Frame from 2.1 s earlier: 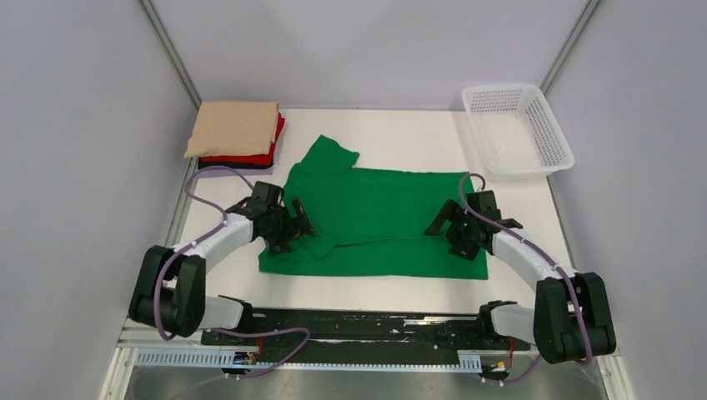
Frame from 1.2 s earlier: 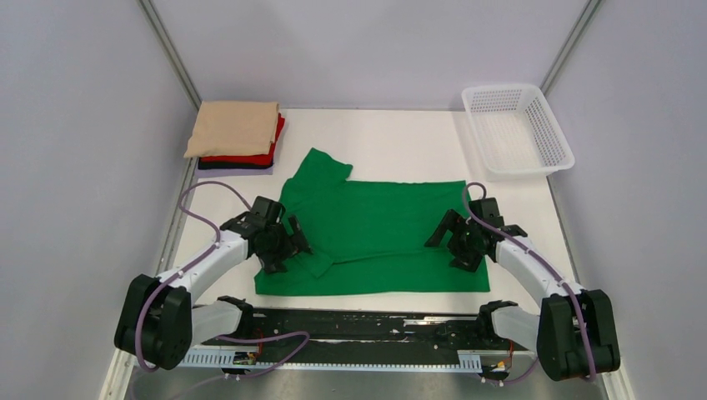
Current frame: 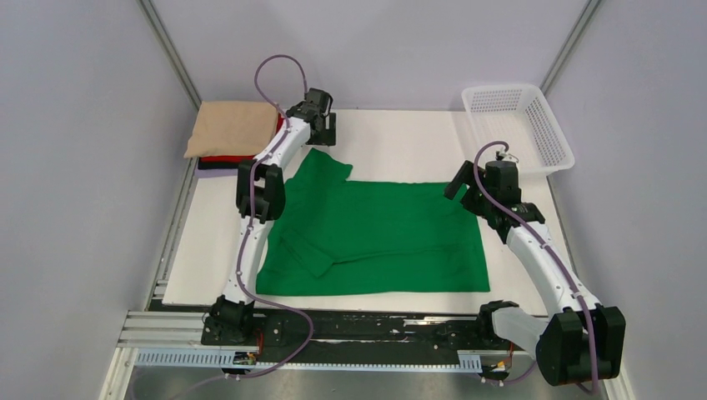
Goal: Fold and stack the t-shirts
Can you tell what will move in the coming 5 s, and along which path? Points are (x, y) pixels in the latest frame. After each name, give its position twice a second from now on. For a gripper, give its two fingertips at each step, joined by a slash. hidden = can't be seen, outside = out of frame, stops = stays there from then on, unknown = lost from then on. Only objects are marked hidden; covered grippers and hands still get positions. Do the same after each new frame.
green t-shirt: (369, 234) (369, 234) (369, 234) (369, 235) (369, 235) (370, 236) (370, 236) (371, 237) (372, 239) (373, 246) (373, 251)
robot's left gripper: (302, 144)/(327, 144) (307, 149)/(325, 149) (312, 156)/(319, 156) (316, 156)/(316, 156) (317, 157)/(317, 157) (318, 164)/(318, 164) (318, 165)/(318, 165) (319, 172)/(319, 172) (319, 178)/(319, 178) (308, 200)/(308, 200) (302, 215)/(302, 215)
robot's right gripper: (446, 189)/(474, 205) (446, 195)/(474, 210) (447, 195)/(475, 210) (445, 188)/(473, 205) (442, 169)/(468, 182) (447, 175)/(467, 184) (454, 179)/(472, 185) (461, 186)/(465, 187) (460, 192)/(461, 193) (465, 200)/(466, 200) (466, 205)/(467, 205)

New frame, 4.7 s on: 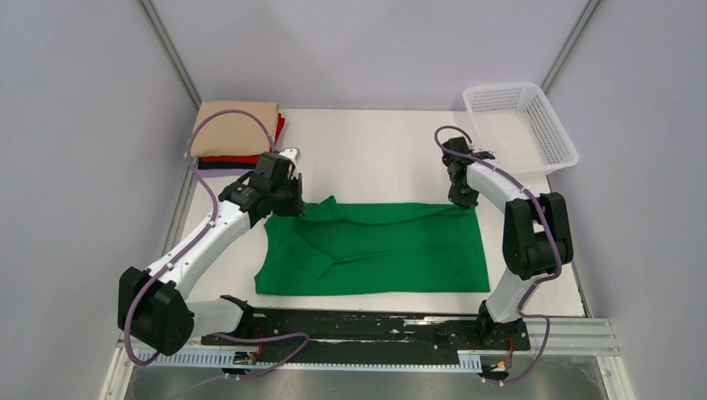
green t-shirt: (373, 250) (373, 252) (373, 253) (373, 254) (373, 254) (373, 254) (374, 255) (376, 256) (376, 253) (379, 235) (379, 215)
robot's left gripper: (304, 209)/(304, 209) (301, 222)/(301, 222) (301, 249)/(301, 249) (295, 249)/(295, 249) (288, 270)/(309, 267) (302, 245)/(330, 240) (323, 246)/(350, 243) (345, 275)/(373, 282) (334, 253)/(362, 257) (309, 237)/(333, 223) (353, 150)/(369, 134)
robot's right gripper: (466, 206)/(467, 207) (466, 205)/(467, 205) (469, 216)/(469, 217) (472, 220)/(473, 220) (464, 233)/(484, 239) (461, 205)/(493, 222) (454, 208)/(485, 223) (453, 208)/(484, 223) (436, 207)/(466, 218) (413, 221)/(440, 231) (383, 251)/(408, 254)

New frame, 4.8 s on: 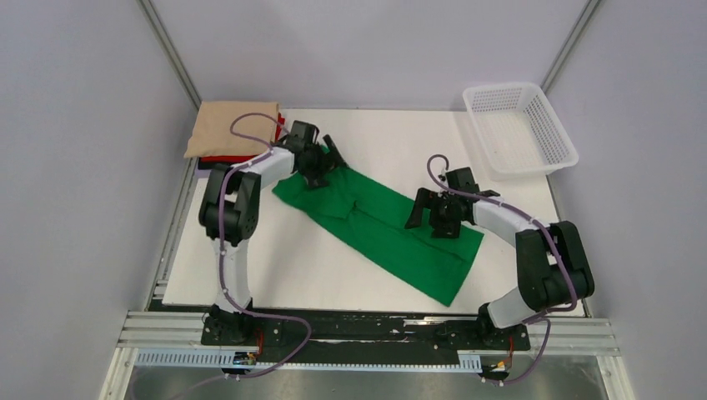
green t-shirt: (381, 224) (377, 201) (377, 201) (377, 201) (377, 201) (377, 201) (377, 201) (377, 201) (377, 192) (377, 176) (377, 171)
robot's left gripper: (328, 184)/(348, 168) (382, 136)/(392, 121) (381, 136)/(396, 124) (345, 127)/(371, 126) (311, 254)/(337, 254) (323, 277)/(338, 274) (338, 274)/(342, 274) (340, 275)/(340, 275) (351, 256)/(351, 256) (351, 198)/(351, 198) (345, 173)/(345, 173)
robot's right gripper: (405, 228)/(432, 236) (361, 271)/(384, 264) (367, 231)/(395, 224) (415, 216)/(444, 225) (420, 247)/(447, 258) (415, 275)/(428, 282) (414, 280)/(417, 281) (410, 282)/(411, 282) (404, 257)/(405, 257) (411, 206)/(412, 206) (415, 177)/(415, 177)

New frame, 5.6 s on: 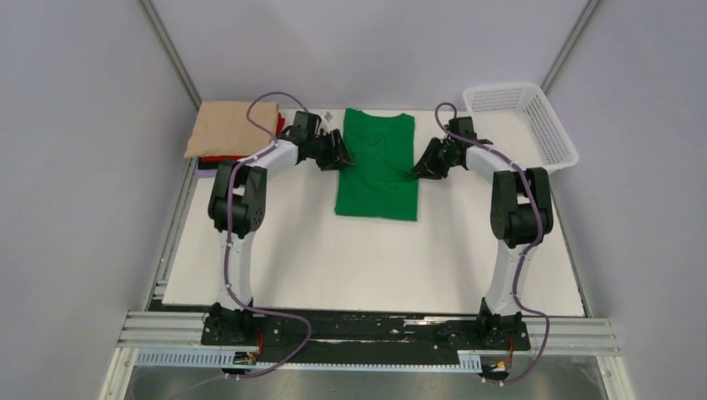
green t-shirt: (378, 166) (378, 166) (378, 166) (378, 166) (373, 172) (366, 181) (360, 189) (359, 188) (358, 184) stops
robot's left gripper: (343, 167)/(354, 162) (325, 165)/(347, 158) (324, 210)/(345, 202) (338, 213)/(345, 210) (339, 219)/(339, 219) (325, 210)/(325, 210) (313, 205)/(313, 205) (314, 175)/(314, 175) (321, 154)/(321, 154) (325, 150)/(328, 148) (317, 147)/(337, 135)
robot's right gripper: (414, 171)/(420, 175) (412, 173)/(434, 189) (406, 209)/(424, 220) (409, 217)/(416, 221) (411, 223)/(412, 224) (405, 213)/(406, 213) (398, 204)/(398, 204) (400, 181)/(401, 181) (403, 162)/(403, 162) (403, 156)/(404, 158) (394, 145)/(411, 158)

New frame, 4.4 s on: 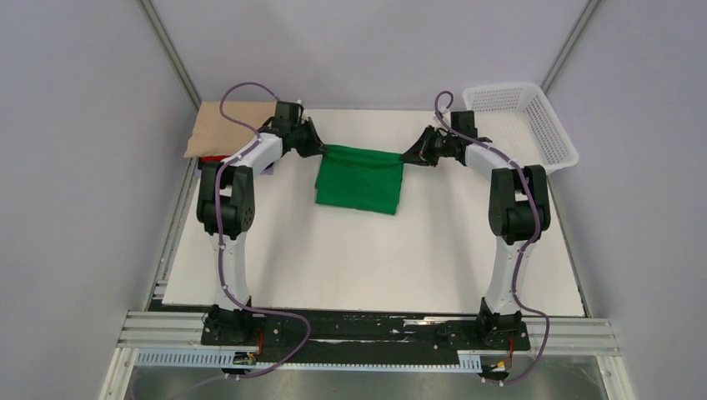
green t-shirt: (359, 179) (359, 179) (359, 179) (357, 181) (362, 229) (363, 229) (364, 229) (371, 228) (358, 213) (328, 170) (279, 138)
robot's left gripper: (326, 150)/(326, 150) (315, 147)/(335, 135) (335, 146)/(353, 134) (329, 155)/(349, 144) (325, 204)/(348, 195) (308, 199)/(334, 192) (314, 233)/(336, 228) (344, 222)/(344, 222) (332, 192)/(332, 192) (303, 148)/(303, 148) (271, 118)/(271, 118)
robot's right gripper: (403, 158)/(403, 158) (398, 143)/(415, 157) (381, 142)/(397, 154) (379, 157)/(395, 169) (382, 200)/(404, 208) (413, 178)/(439, 187) (442, 186)/(468, 201) (448, 187)/(474, 203) (455, 187)/(482, 203) (461, 190)/(489, 206) (460, 196)/(488, 212)

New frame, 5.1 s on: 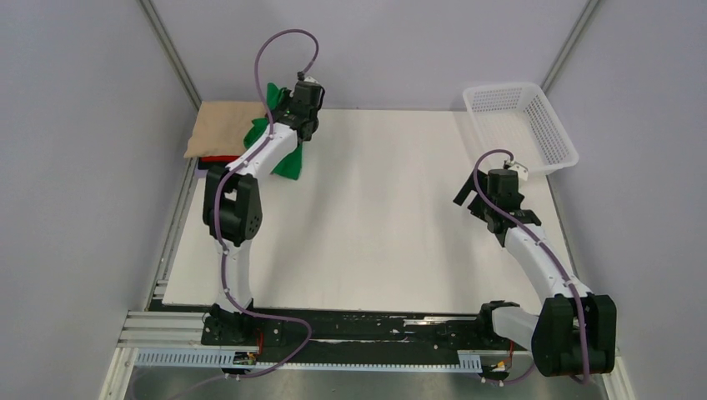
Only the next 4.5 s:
green t-shirt: (275, 135) (266, 118) (257, 106) (252, 121) (237, 124) (236, 128) (234, 130) (232, 130) stops
robot's left gripper: (270, 116)/(270, 116) (261, 91)/(261, 91) (253, 80)/(253, 80) (241, 93)/(241, 93) (214, 100)/(214, 100) (204, 118)/(204, 118) (189, 122)/(197, 120) (181, 125)/(208, 117) (249, 121)/(281, 116) (279, 212)/(307, 208)

